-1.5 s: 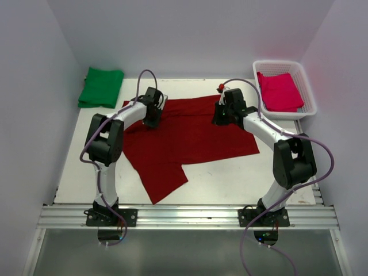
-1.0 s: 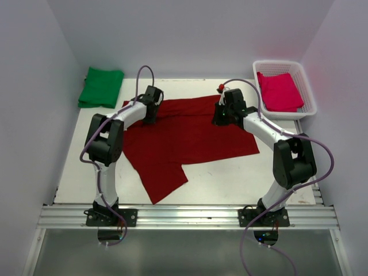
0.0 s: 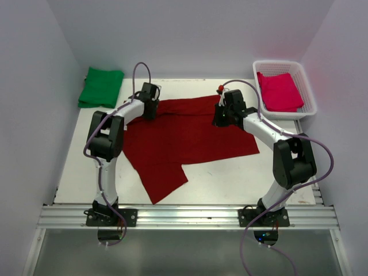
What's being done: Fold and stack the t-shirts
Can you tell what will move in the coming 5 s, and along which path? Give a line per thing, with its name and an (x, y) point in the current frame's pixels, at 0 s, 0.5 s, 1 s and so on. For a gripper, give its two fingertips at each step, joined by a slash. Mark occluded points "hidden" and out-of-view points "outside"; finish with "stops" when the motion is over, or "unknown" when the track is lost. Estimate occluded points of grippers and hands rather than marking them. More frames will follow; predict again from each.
robot's left gripper: (145, 116)/(151, 117) (147, 116)/(152, 117) (148, 112)/(151, 113) (150, 121)/(152, 121) (149, 120)/(151, 121) (149, 118)/(151, 119) (151, 119)/(151, 119) (154, 117)/(154, 117) (158, 125)/(158, 125) stops

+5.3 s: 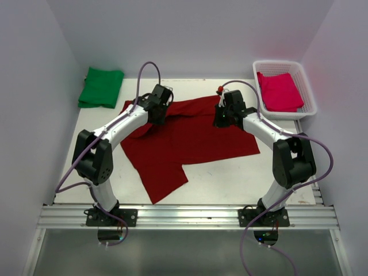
robot's left gripper: (157, 122)/(157, 122) (151, 127)/(161, 130) (154, 112)/(154, 112) (151, 118)/(151, 118) (140, 123)/(140, 123) (140, 124)/(140, 124) (146, 116)/(146, 116) (150, 112)/(150, 112) (135, 133)/(144, 132) (129, 183)/(139, 180) (132, 187)/(140, 185)
robot's right gripper: (214, 125)/(214, 125) (214, 125)/(214, 125) (216, 125)/(216, 125) (232, 100)/(232, 100) (233, 105)/(233, 105) (223, 110)/(223, 110) (232, 118)/(232, 118) (236, 117)/(236, 117) (234, 110)/(249, 111) (236, 129)/(252, 130) (235, 131)/(251, 133)

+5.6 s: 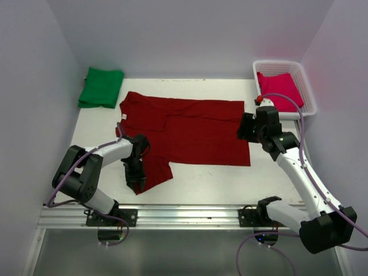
robot's left gripper: (137, 191)/(141, 190) (142, 184)/(142, 184) (149, 170)/(149, 170) (153, 166)/(153, 166) stops
robot's right gripper: (238, 132)/(250, 133) (241, 135)/(252, 137) (240, 160)/(248, 163) (245, 160)/(252, 164) (247, 162)/(249, 163) (245, 161)/(250, 164) (245, 162)/(250, 165) (244, 162)/(251, 166) (246, 170)/(254, 175) (246, 170)/(254, 175) (247, 165)/(254, 170)

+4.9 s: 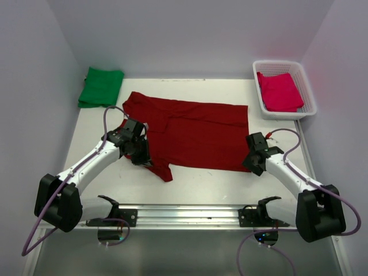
dark red t-shirt: (180, 135) (180, 135) (181, 134) (183, 130) (184, 125) (184, 120) stops
robot's left gripper: (152, 165)/(152, 165) (152, 165)/(152, 165) (152, 164)/(152, 164) (138, 143)/(138, 143) (134, 124)/(134, 124) (136, 106)/(136, 106) (135, 107)/(135, 107) (136, 107)/(136, 107) (131, 99)/(147, 93) (145, 107)/(145, 107) (152, 137)/(152, 137)
robot's right gripper: (247, 166)/(253, 171) (246, 168)/(253, 173) (249, 169)/(249, 169) (252, 146)/(252, 146) (251, 136)/(251, 136) (251, 127)/(251, 127) (249, 126)/(249, 126) (246, 124)/(251, 126) (242, 111)/(254, 116) (246, 109)/(246, 109) (234, 130)/(234, 130)

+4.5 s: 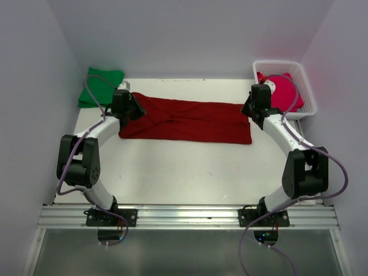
dark red t-shirt: (184, 120) (184, 120) (184, 120) (185, 123) (188, 132) (191, 141) stops
robot's left gripper: (146, 112)/(146, 112) (152, 137)/(152, 137) (150, 129)/(150, 129) (146, 128)/(146, 128) (146, 116)/(146, 116) (160, 105)/(160, 105) (165, 107)/(166, 106) (170, 111)/(174, 109) (169, 117)/(172, 115) (173, 114)/(176, 112) (178, 111)/(178, 111)
robot's right gripper: (245, 109)/(245, 109) (234, 130)/(234, 130) (234, 130)/(234, 130) (233, 132)/(233, 132) (223, 150)/(223, 150) (198, 183)/(198, 183) (180, 183)/(181, 183) (185, 139)/(197, 136) (202, 130)/(213, 128) (205, 132)/(216, 131) (210, 134)/(216, 133)

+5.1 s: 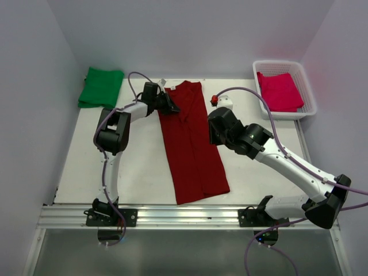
robot's left gripper: (180, 110)/(180, 110) (200, 111)/(200, 111) (191, 121)/(202, 119) (173, 136)/(186, 135) (170, 193)/(184, 194) (178, 205)/(191, 204) (177, 204)/(188, 203) (179, 203)/(184, 203) (180, 203)/(180, 203) stops
robot's right gripper: (211, 134)/(216, 133) (211, 135)/(217, 134) (210, 134)/(219, 133) (219, 143)/(234, 143) (216, 174)/(226, 176) (219, 176)/(226, 177) (223, 181)/(230, 182) (223, 183)/(229, 184) (225, 184)/(226, 184) (222, 186)/(228, 187) (226, 191)/(226, 191)

